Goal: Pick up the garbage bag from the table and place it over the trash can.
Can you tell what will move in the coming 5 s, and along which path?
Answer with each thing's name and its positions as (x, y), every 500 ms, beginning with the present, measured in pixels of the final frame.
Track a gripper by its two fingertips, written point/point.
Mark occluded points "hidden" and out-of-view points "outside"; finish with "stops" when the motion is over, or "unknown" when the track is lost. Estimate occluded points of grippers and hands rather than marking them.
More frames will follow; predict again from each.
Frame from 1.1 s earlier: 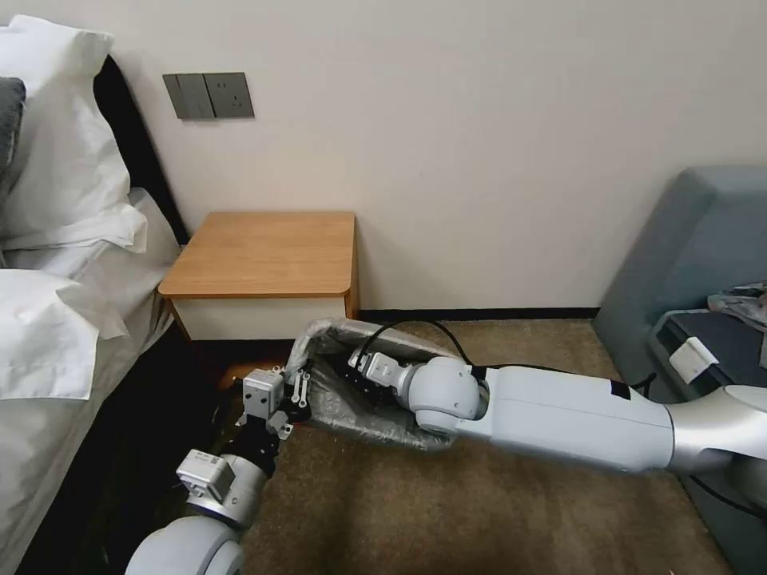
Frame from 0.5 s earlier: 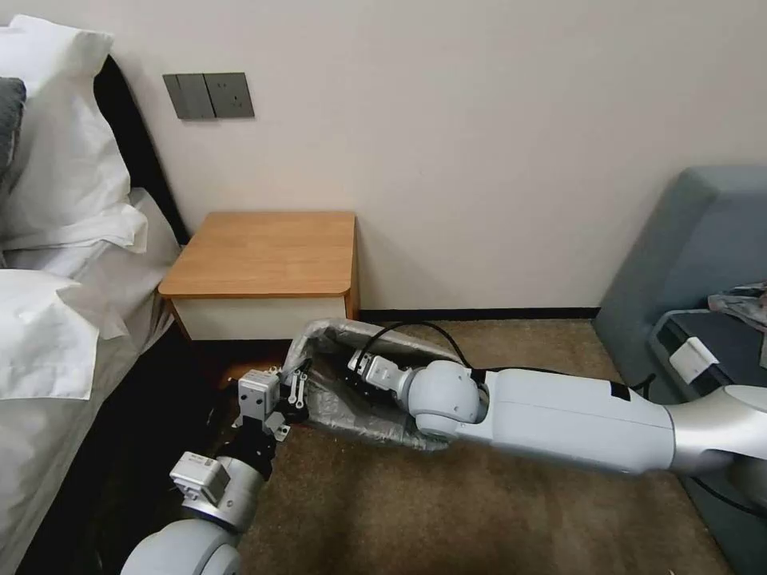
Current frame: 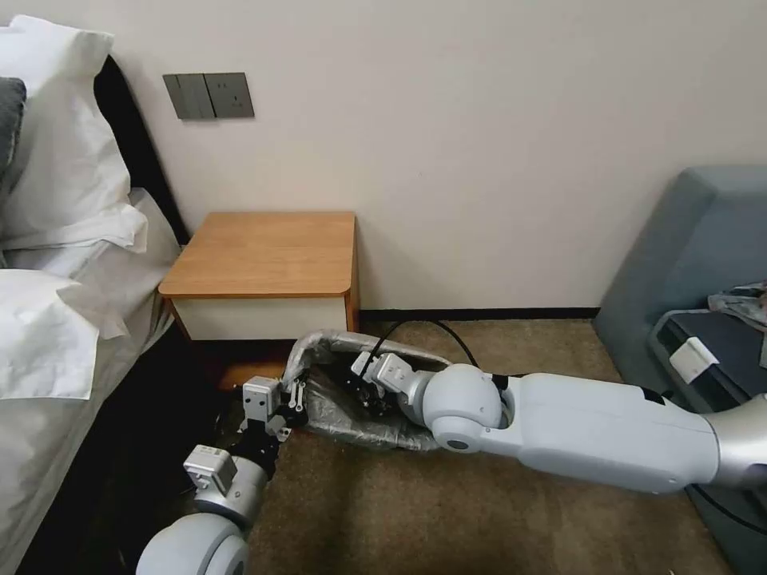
pale green trash can: (369, 393) (366, 413) (366, 434) (376, 455) (374, 462) (366, 461) stops
translucent gray garbage bag: (368, 391) (365, 411) (366, 431) (376, 452) (374, 459) (366, 453) stops
robot's left gripper: (307, 351)/(309, 351) (302, 382)/(304, 381) (302, 410)/(304, 410) (315, 432)/(316, 431) (312, 440)/(314, 439) (296, 439)/(322, 434) (276, 444)/(326, 434) (271, 426)/(322, 420) (225, 404)/(289, 404) (177, 394)/(247, 386) (170, 397)/(242, 390)
robot's right gripper: (356, 383)/(356, 383) (362, 383)/(362, 383) (418, 351)/(406, 360) (484, 344)/(440, 360) (501, 347)/(444, 365) (509, 346)/(452, 363) (511, 351)/(453, 366) (516, 359)/(457, 367) (579, 384)/(513, 386) (627, 414)/(548, 409) (620, 419)/(542, 414)

